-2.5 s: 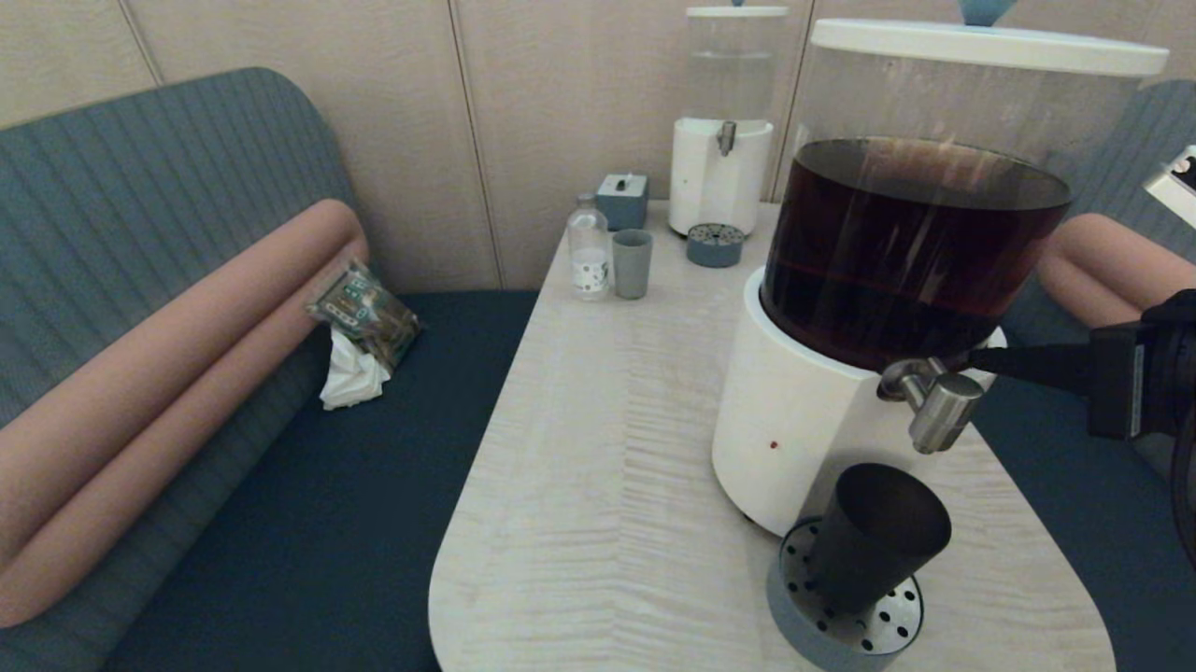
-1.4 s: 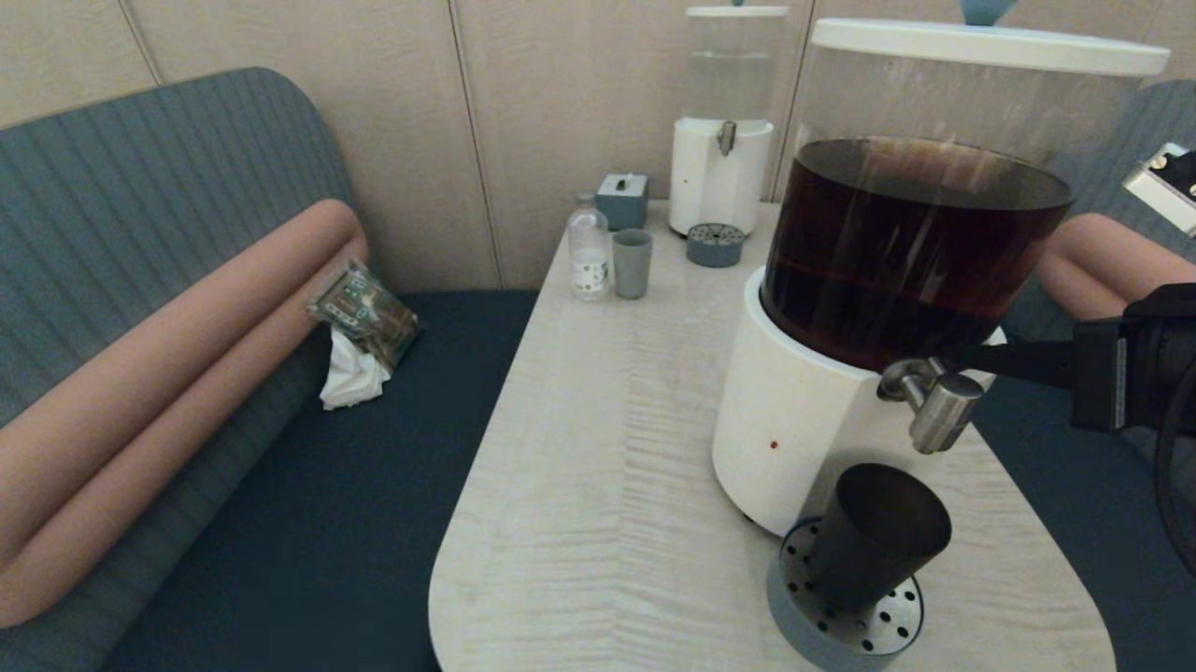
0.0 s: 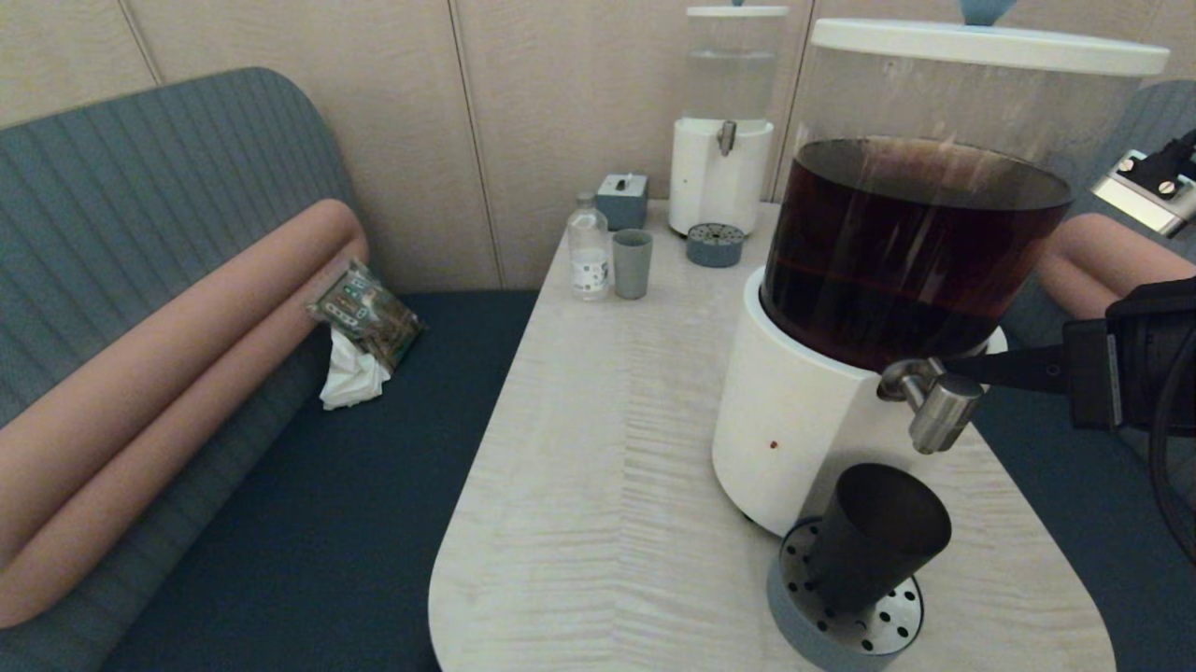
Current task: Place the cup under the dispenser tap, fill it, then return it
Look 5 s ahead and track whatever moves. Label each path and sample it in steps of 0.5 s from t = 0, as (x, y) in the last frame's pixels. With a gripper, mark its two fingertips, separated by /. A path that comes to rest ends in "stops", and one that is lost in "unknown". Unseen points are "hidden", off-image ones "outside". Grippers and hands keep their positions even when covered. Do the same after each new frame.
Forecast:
robot's right gripper: (957, 369)/(958, 368) (944, 371)/(946, 371) (933, 379)/(935, 378) (932, 370)/(933, 370) (934, 368)/(936, 367) (959, 363)/(961, 363) (1042, 369)/(1044, 369) outside outside outside outside

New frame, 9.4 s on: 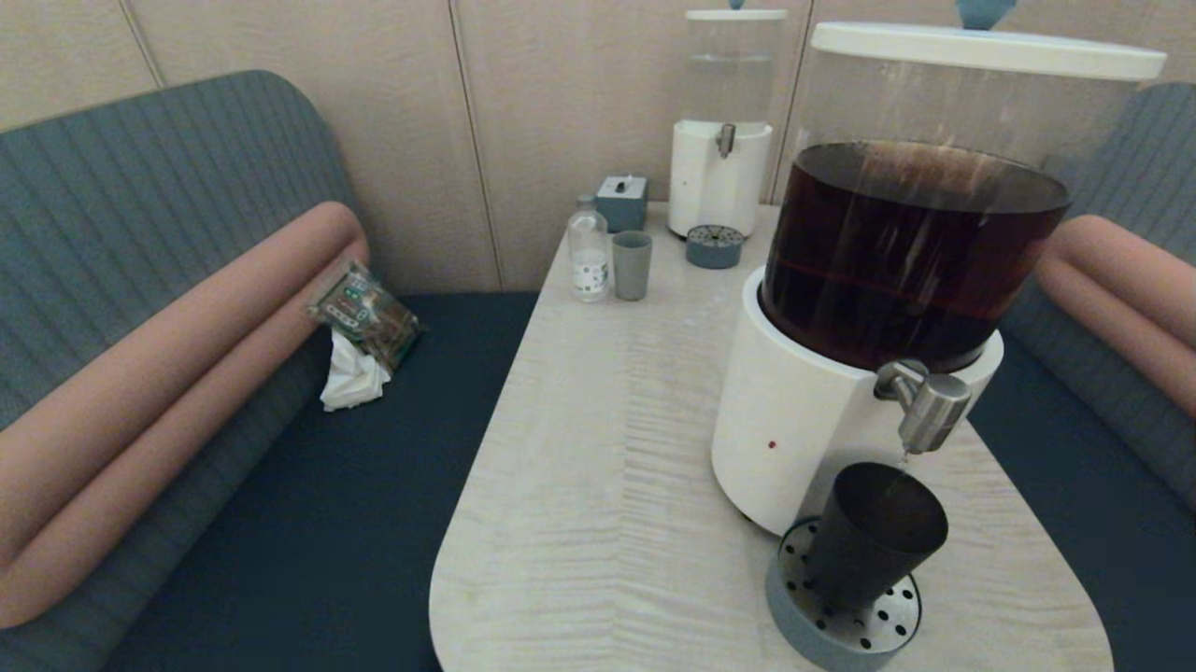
robot's left gripper: outside (206, 271)/(207, 272) (487, 246)/(489, 247) (685, 353)/(687, 355) (756, 395)/(757, 397) (780, 378)/(781, 380) (796, 377)/(797, 380) (816, 378)/(817, 380) (833, 370)/(835, 372) (838, 357)/(840, 359) (851, 348)/(852, 350)

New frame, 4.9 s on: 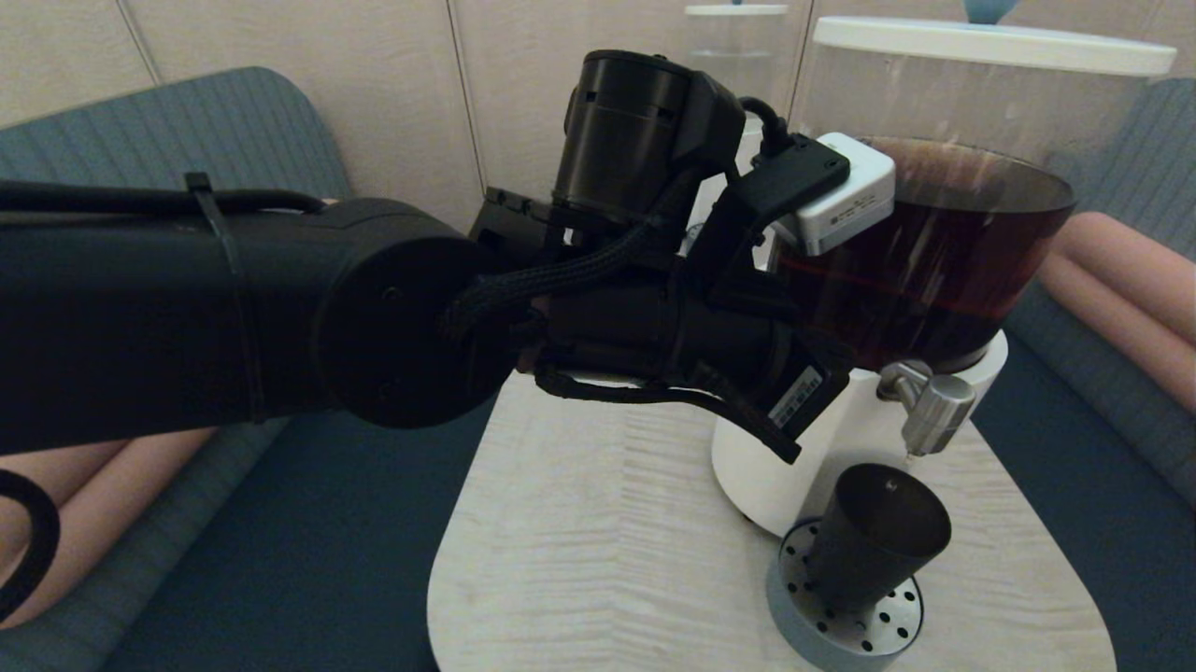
robot's left gripper: (846, 347)/(848, 349) (862, 353)/(864, 355) (892, 366)/(894, 368) (911, 368)/(913, 370) (892, 379)/(894, 381) (885, 373)/(887, 375) (889, 375)/(891, 377) (900, 363)/(902, 364) (907, 361)/(908, 362) (914, 349)/(917, 351) (922, 344)/(924, 346)

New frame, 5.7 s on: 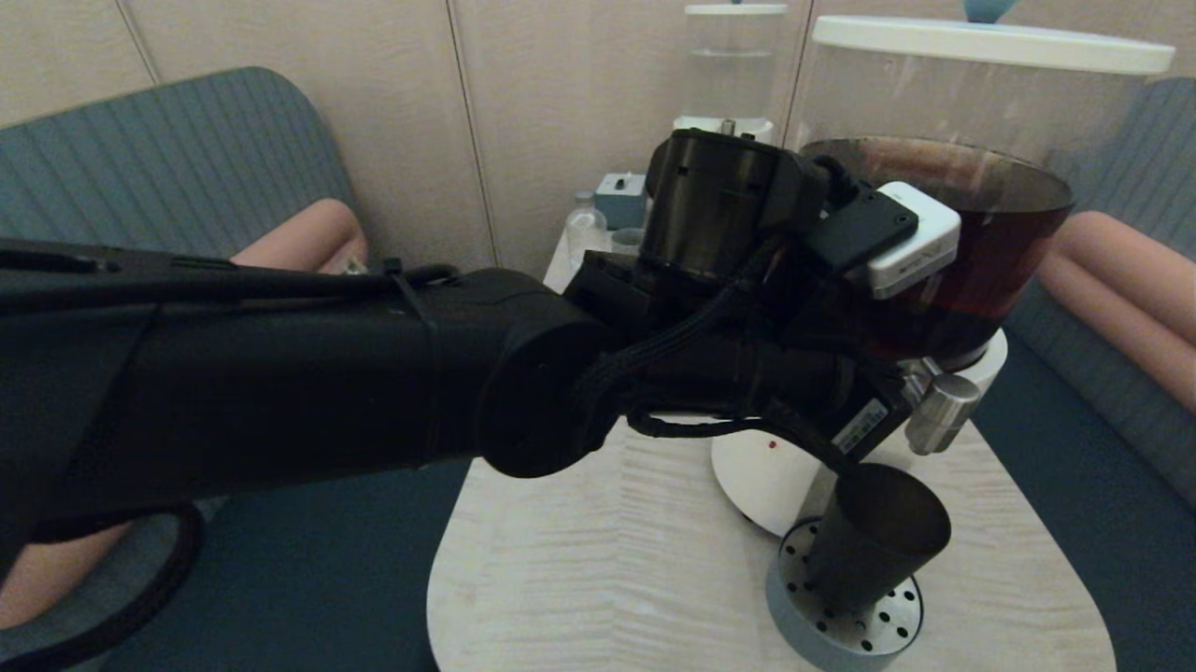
robot's left gripper: (894, 363)/(895, 365) (796, 373)/(797, 375) (652, 253)/(654, 253) (329, 304)/(328, 306) (271, 566)/(270, 571) (342, 566)/(342, 570) (394, 540)/(394, 543) (463, 532)/(464, 534) (550, 460)/(550, 461) (587, 449)/(609, 505) (670, 480)/(698, 580)

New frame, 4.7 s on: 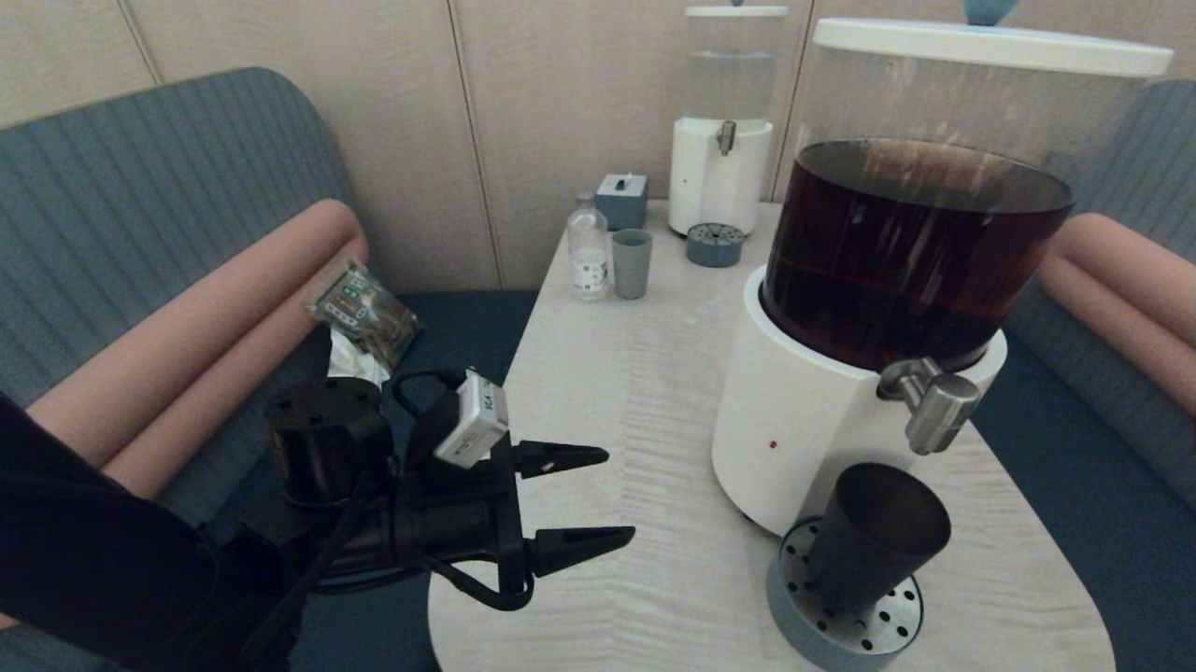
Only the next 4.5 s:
robot's left gripper: (604, 450)/(630, 522) (696, 476)/(728, 582) (735, 470)/(778, 582) (762, 473)/(807, 587) (779, 463)/(826, 572) (800, 460)/(849, 570) (813, 479)/(862, 591) (823, 482)/(873, 595) (835, 483)/(885, 597) (855, 486)/(908, 600)

